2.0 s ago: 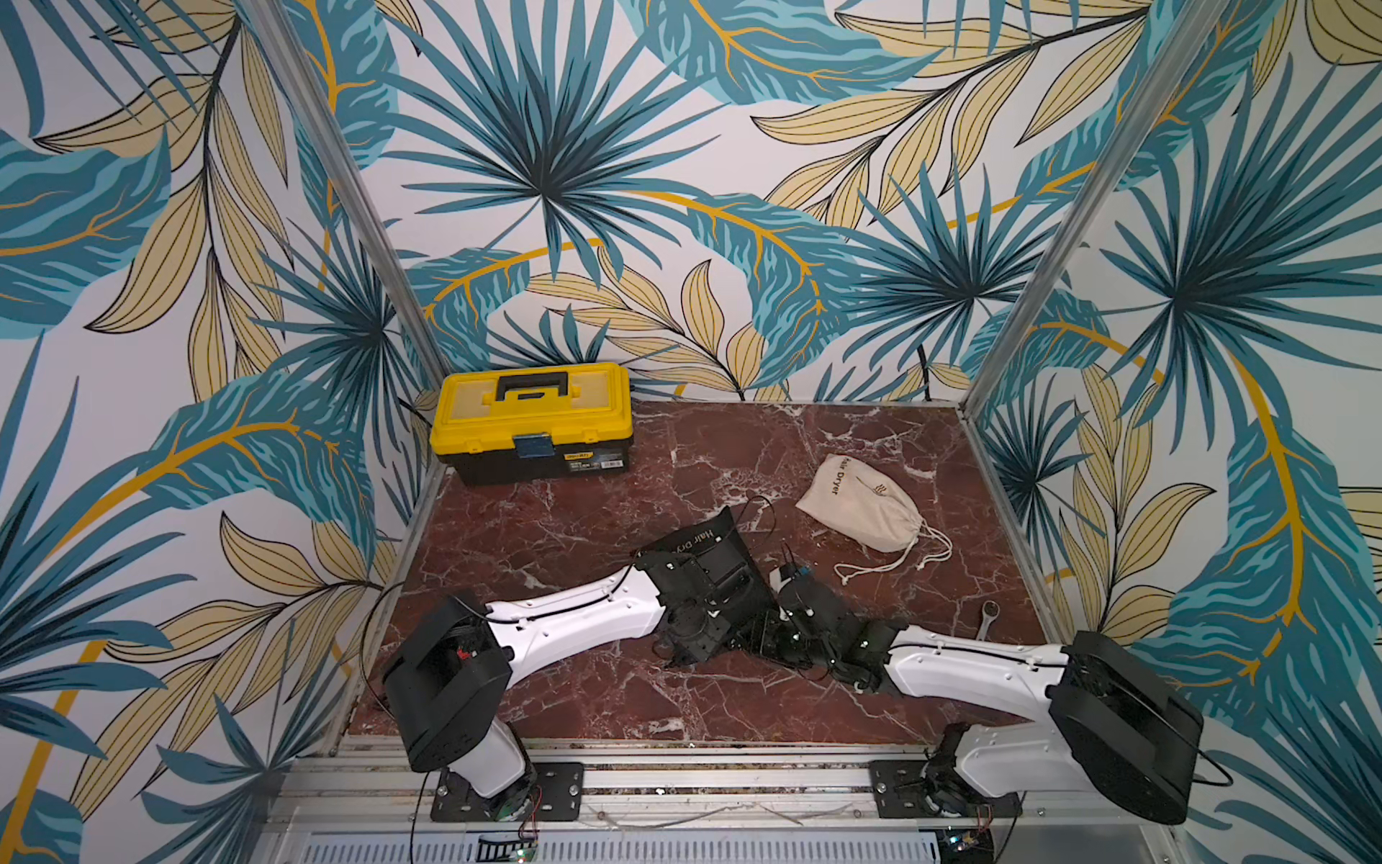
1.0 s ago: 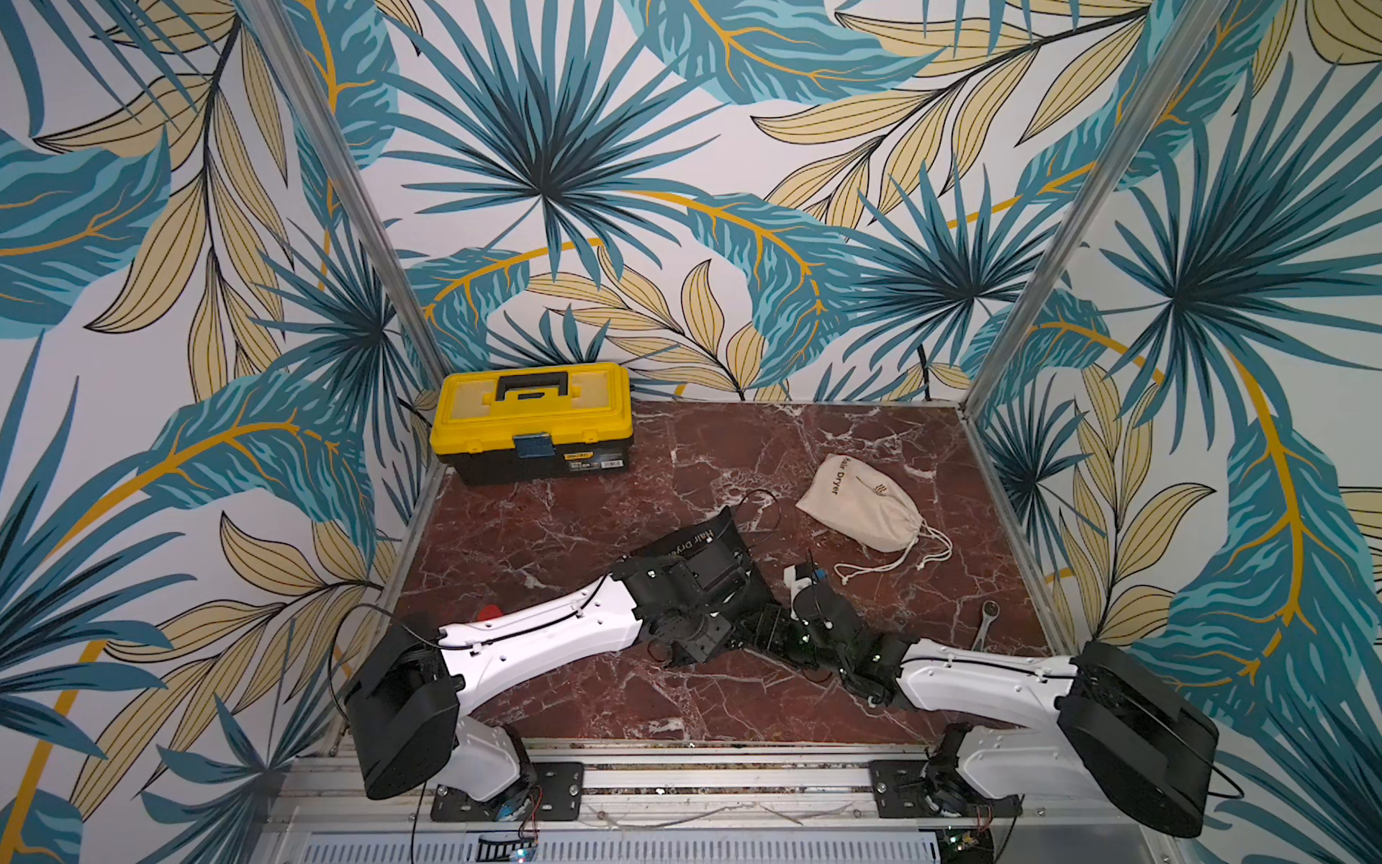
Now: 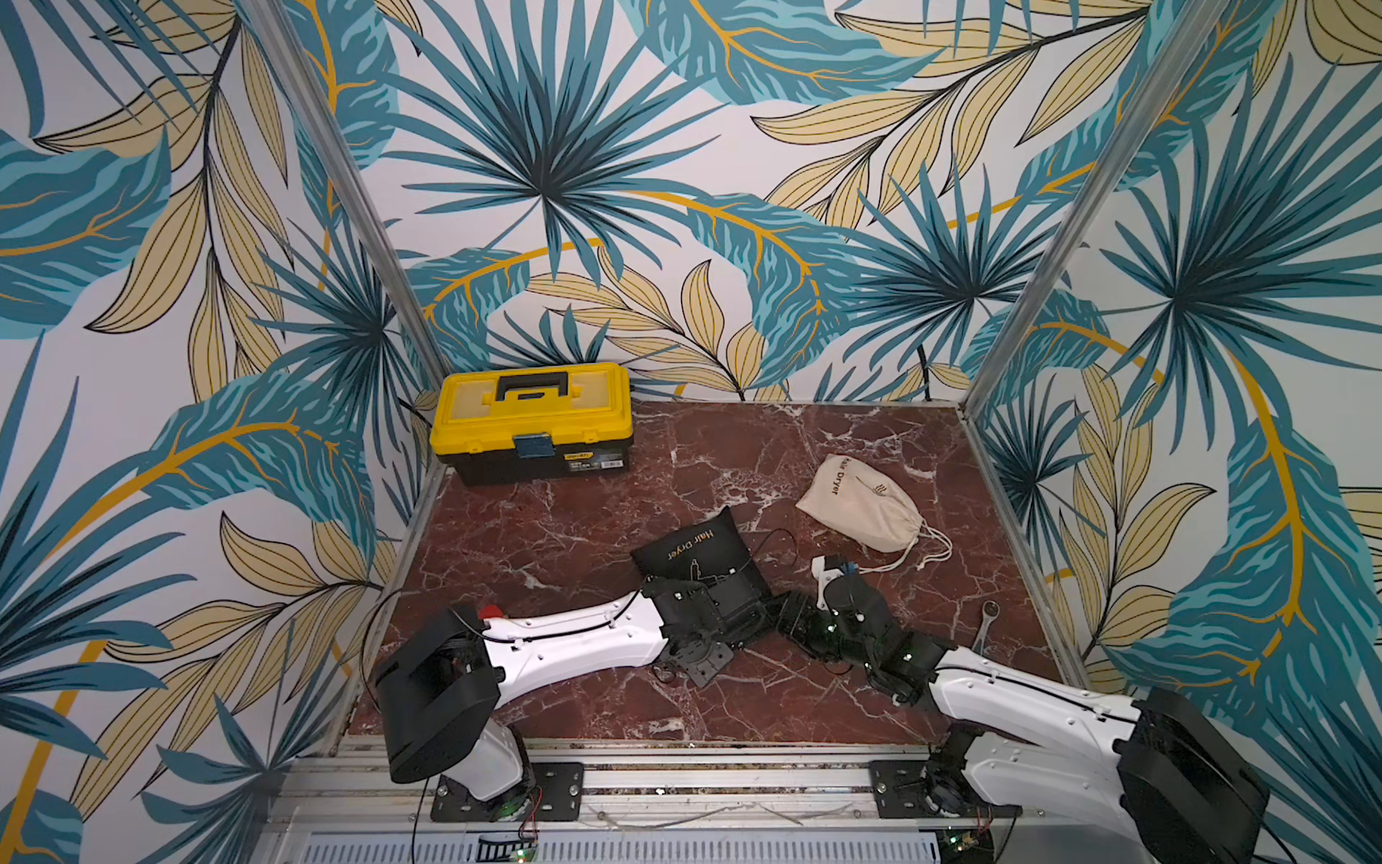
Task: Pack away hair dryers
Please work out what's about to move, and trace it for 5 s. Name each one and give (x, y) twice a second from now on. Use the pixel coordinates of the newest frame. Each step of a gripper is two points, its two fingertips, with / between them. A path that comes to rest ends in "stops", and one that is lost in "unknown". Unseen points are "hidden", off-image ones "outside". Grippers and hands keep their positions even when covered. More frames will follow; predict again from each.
robot's left gripper: (687, 641)/(709, 666) (690, 646)/(692, 648) (721, 625)/(721, 625) (725, 631)/(725, 632) (732, 628)/(732, 628) stops
robot's right gripper: (759, 606)/(776, 618) (765, 613)/(782, 625) (756, 625)/(770, 634) (754, 618)/(768, 623) (747, 612)/(765, 618) (734, 610)/(753, 616) (717, 604)/(723, 608) (721, 599)/(731, 606) (734, 631)/(748, 636) (726, 635)/(741, 642) (720, 623)/(729, 630)

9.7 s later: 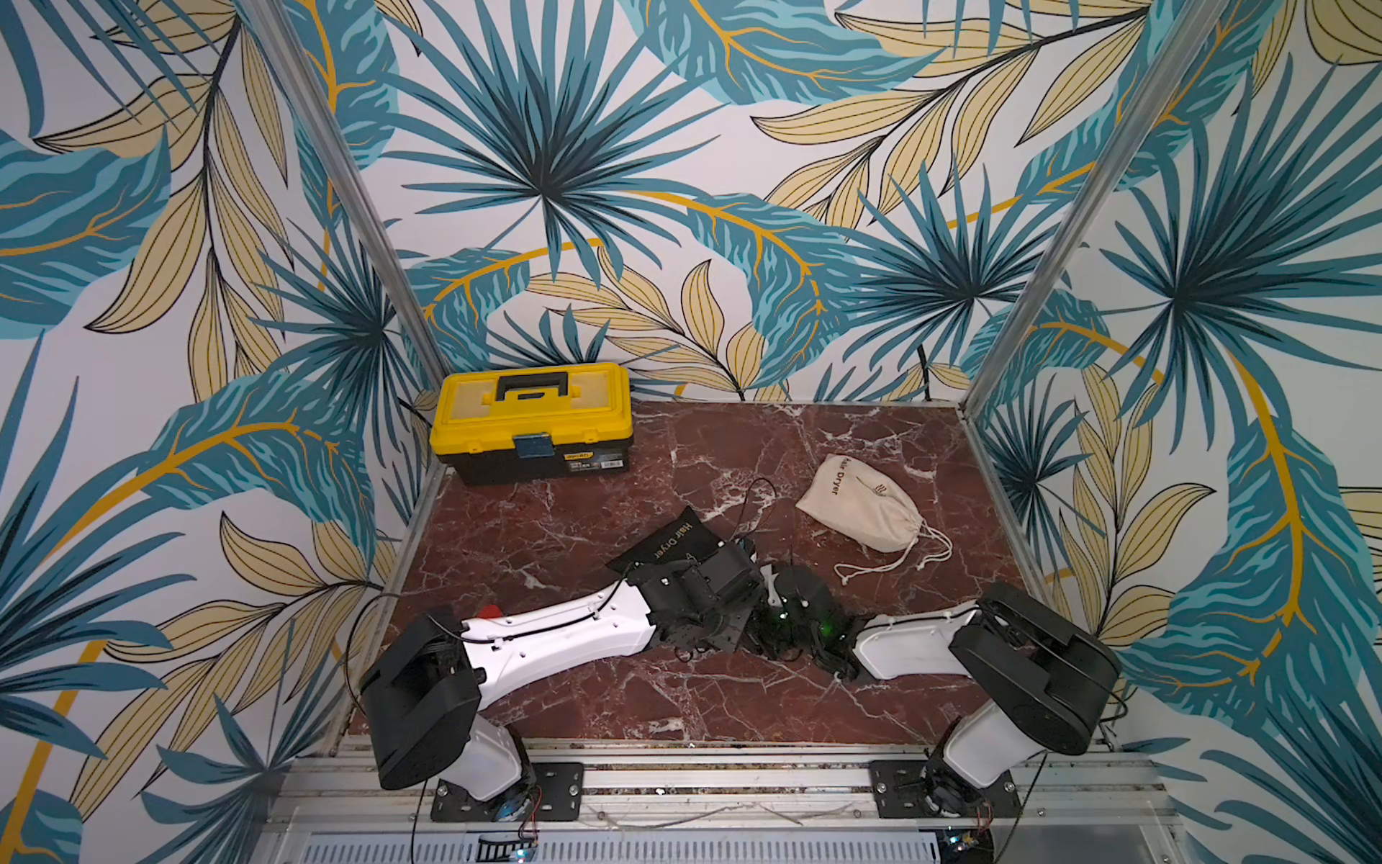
robot's left gripper: (729, 621)/(729, 622) (721, 624)/(728, 627) (691, 617)/(729, 636) (661, 658)/(694, 676) (661, 668)/(692, 688) (658, 668)/(689, 688) (651, 667)/(683, 686) (648, 668)/(680, 687) (658, 676)/(688, 695) (684, 668)/(704, 683) (697, 670)/(697, 671)
robot's right gripper: (714, 614)/(722, 624) (742, 638)/(758, 650) (805, 620)/(821, 637) (786, 587)/(801, 603) (772, 581)/(784, 595) (771, 585)/(780, 595) (773, 588)/(776, 592) (775, 586)/(775, 586) stops

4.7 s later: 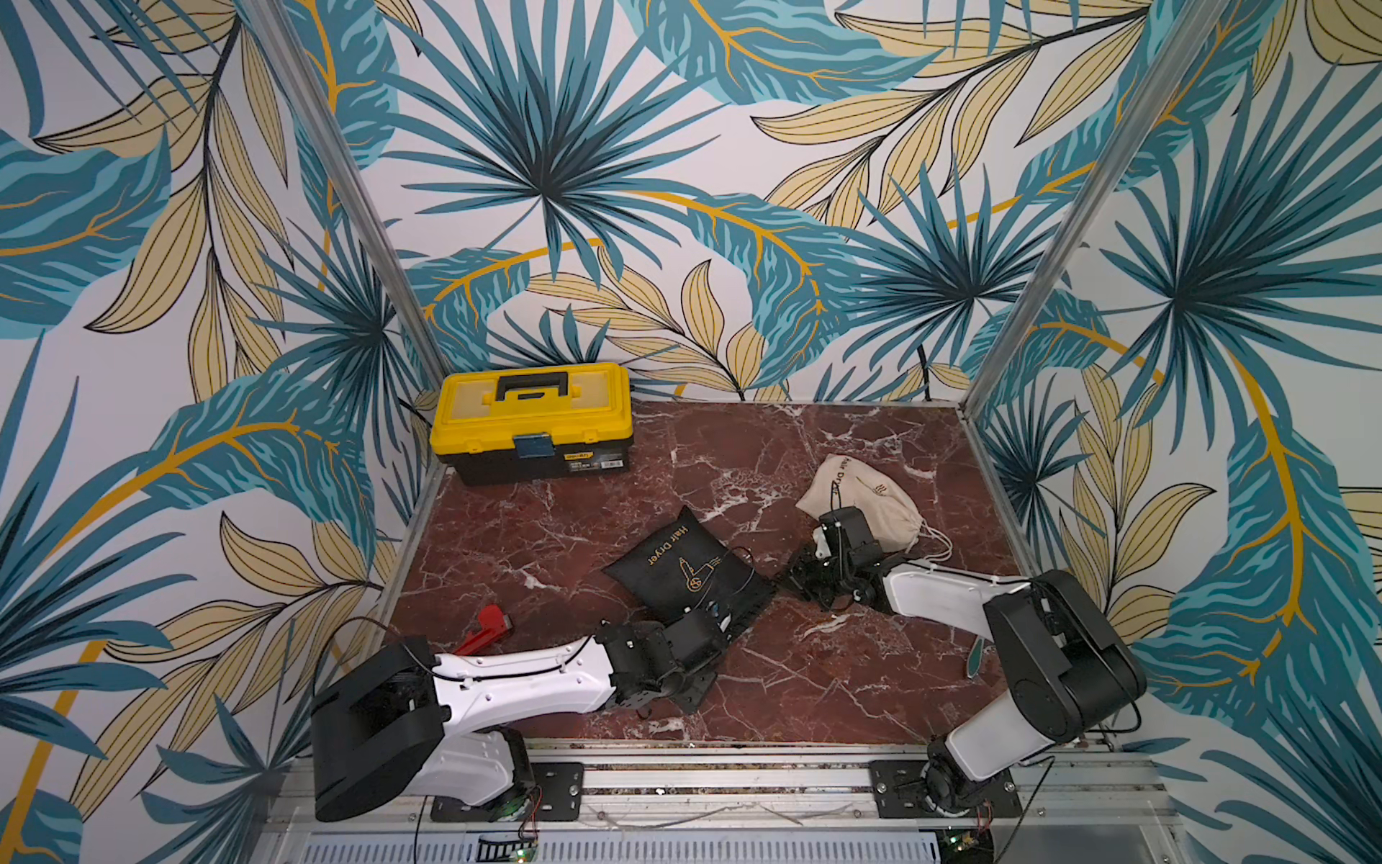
black drawstring bag: (691, 577) (698, 566) (705, 555) (718, 556) (733, 566) (739, 557) (727, 526) (715, 494) (708, 479) (720, 505) (729, 523)
robot's left gripper: (691, 671)/(702, 680) (695, 668)/(696, 668) (660, 644)/(661, 644) (587, 598)/(588, 598) (568, 588)/(568, 588) (569, 567)/(570, 567) (554, 503)/(554, 503) (556, 483)/(556, 483) (563, 433)/(563, 433) (640, 524)/(640, 524) (698, 574)/(715, 582)
robot's right gripper: (775, 578)/(775, 578) (779, 575)/(779, 575) (815, 545)/(815, 545) (858, 490)/(858, 490) (887, 495)/(887, 495) (896, 479)/(896, 479) (896, 442)/(896, 443) (876, 418)/(876, 418) (856, 389)/(856, 389) (855, 458)/(855, 458) (822, 544)/(826, 549)

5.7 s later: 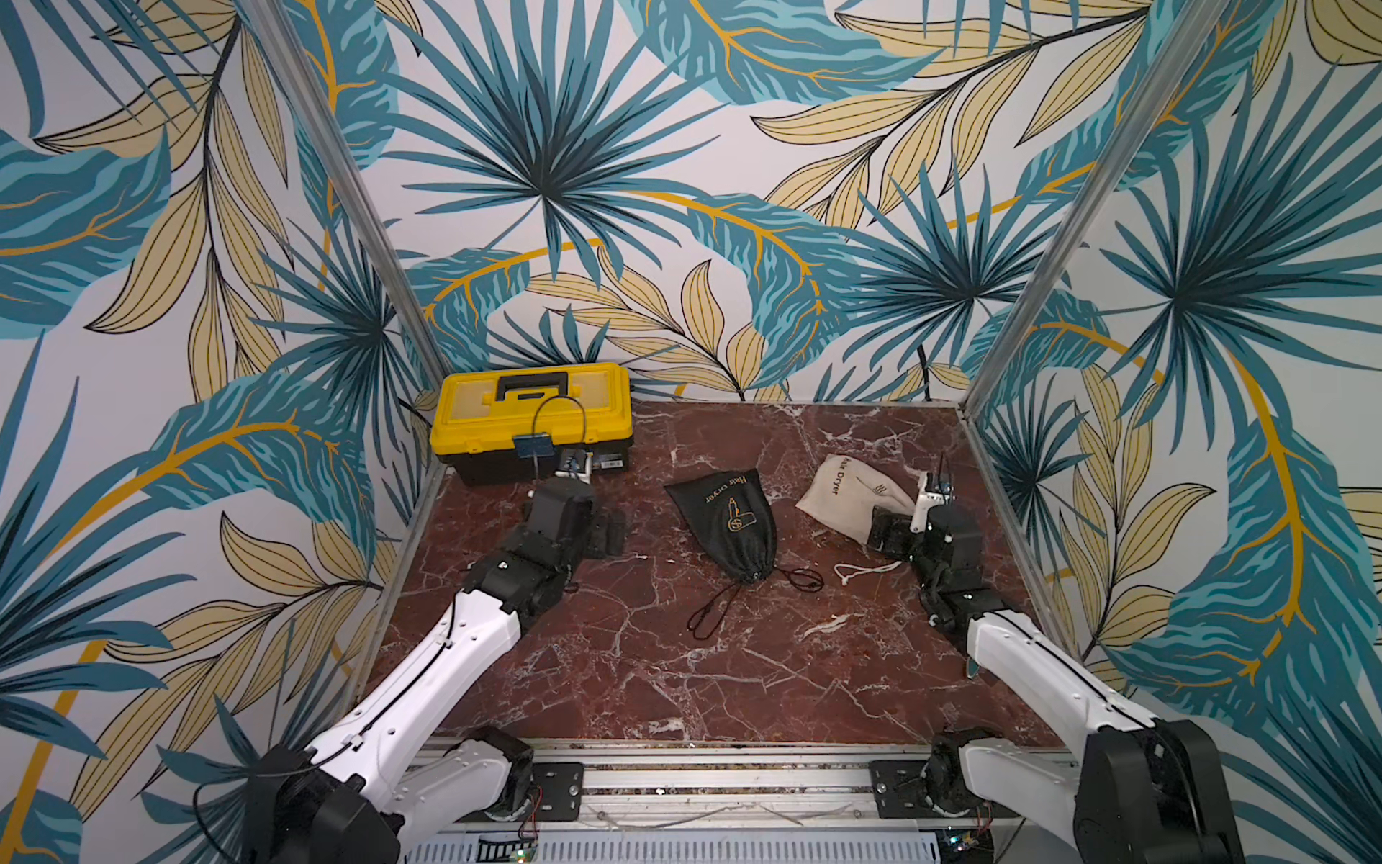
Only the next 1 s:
robot's left gripper: (559, 511)/(618, 516) (495, 516)/(554, 510) (500, 533)/(553, 524)

